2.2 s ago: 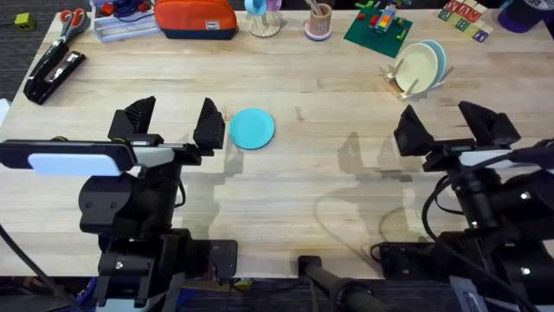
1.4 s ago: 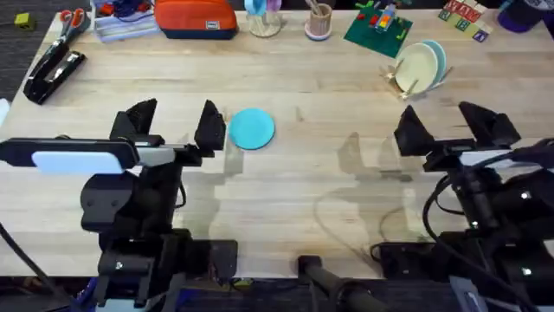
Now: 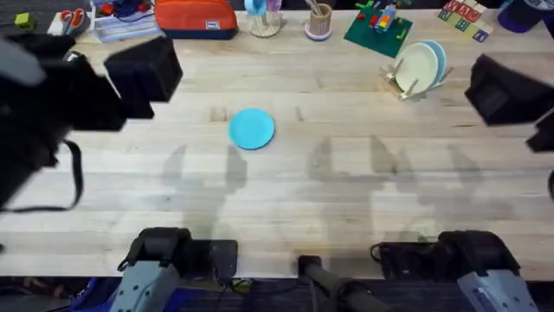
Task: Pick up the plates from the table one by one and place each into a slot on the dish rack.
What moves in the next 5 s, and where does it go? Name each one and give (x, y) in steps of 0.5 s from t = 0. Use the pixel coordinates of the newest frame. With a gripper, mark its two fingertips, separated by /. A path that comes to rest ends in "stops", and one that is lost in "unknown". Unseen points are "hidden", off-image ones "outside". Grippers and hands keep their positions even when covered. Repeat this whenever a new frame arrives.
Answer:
teal plate: (252, 128) (252, 128) (252, 128) (252, 128) (252, 128) (252, 128) (252, 128) (252, 128) (252, 128) (254, 125) (261, 120)
robot's left gripper: (70, 35)/(152, 36) (85, 16)/(161, 16) (110, 45)/(176, 45) (130, 45)/(156, 46) (160, 55)/(161, 55) (189, 70)/(189, 70) (218, 100)/(218, 100) (229, 113)/(229, 113) (232, 119)/(232, 119) (240, 127)/(240, 127) (246, 125)/(246, 125)
robot's right gripper: (487, 59)/outside (473, 27)/(542, 24) (450, 44)/(511, 43) stops

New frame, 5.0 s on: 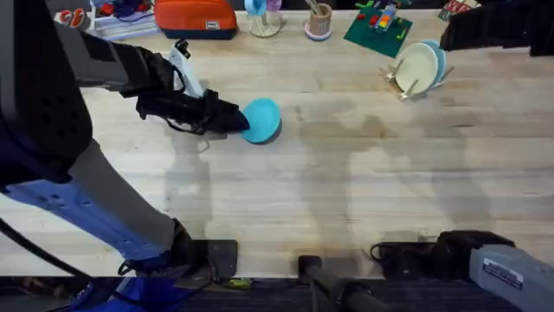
teal plate: (261, 120) (261, 120) (261, 120) (261, 120) (261, 120) (261, 120) (261, 120) (261, 120) (261, 120) (282, 97) (304, 75)
robot's left gripper: (246, 125)/(246, 125) (246, 125)/(246, 125) (246, 125)/(246, 125) (246, 125)/(246, 125) (246, 125)/(246, 125) (246, 125)/(246, 125) (246, 125)/(246, 125) (246, 125)/(246, 125) (246, 125)/(246, 125) (231, 116)/(231, 116) (213, 120)/(213, 120)
robot's right gripper: (448, 43)/(508, 42) (396, 49)/(433, 56) (329, 68)/(358, 74) (282, 90)/(309, 93) (264, 102)/(292, 104) (260, 111)/(288, 113) (264, 111)/(283, 113) (274, 112)/(274, 112) (273, 112)/(273, 112) (285, 102)/(285, 102) (317, 66)/(317, 66)

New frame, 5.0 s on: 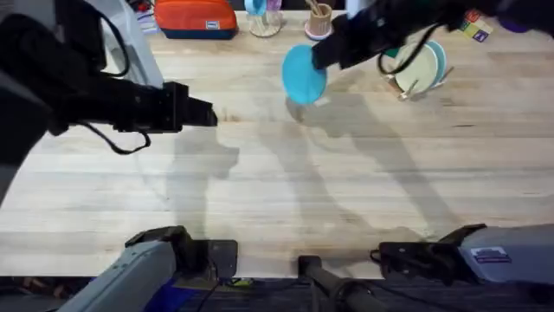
teal plate: (304, 75) (361, 57) (452, 32) (502, 29) (504, 23) (507, 18) (509, 12) (509, 12) (509, 12) (501, 14) (490, 23)
robot's left gripper: (213, 120)/(213, 120) (196, 103)/(196, 103) (160, 95)/(164, 95) (114, 81)/(176, 83) stops
robot's right gripper: (317, 66)/(317, 66) (374, 48)/(374, 48) (474, 21)/(474, 21) (531, 18)/(531, 18) (541, 14)/(541, 14) outside outside (537, 1)/(537, 1) (538, 1)/(538, 1) (528, 0)/(528, 0) (515, 10)/(515, 10)

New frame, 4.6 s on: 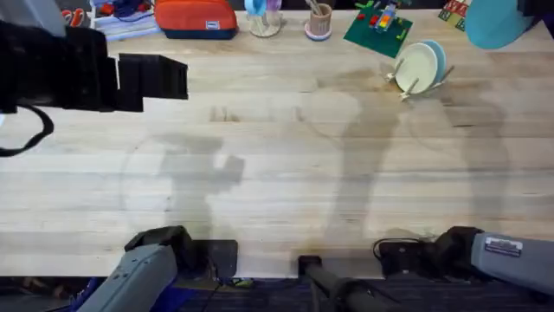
teal plate: (499, 14) (487, 25) (480, 31) (472, 36) (465, 42) (460, 44) (456, 47) (451, 49) (447, 54) (442, 59) (438, 63)
robot's right gripper: (527, 1)/(527, 1) (512, 13)/(512, 13) (499, 23)/(499, 23) (496, 26)/(496, 26) (485, 32)/(485, 32) (478, 26)/(478, 26) (478, 26)/(478, 26) (469, 39)/(469, 39) (462, 45)/(462, 45) (458, 49)/(459, 49) (455, 50)/(461, 48)

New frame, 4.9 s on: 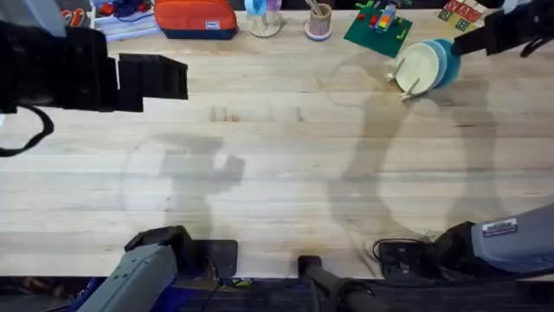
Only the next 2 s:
robot's right gripper: (455, 50)/(460, 48) (449, 48)/(455, 46) (467, 26)/(478, 21) outside outside

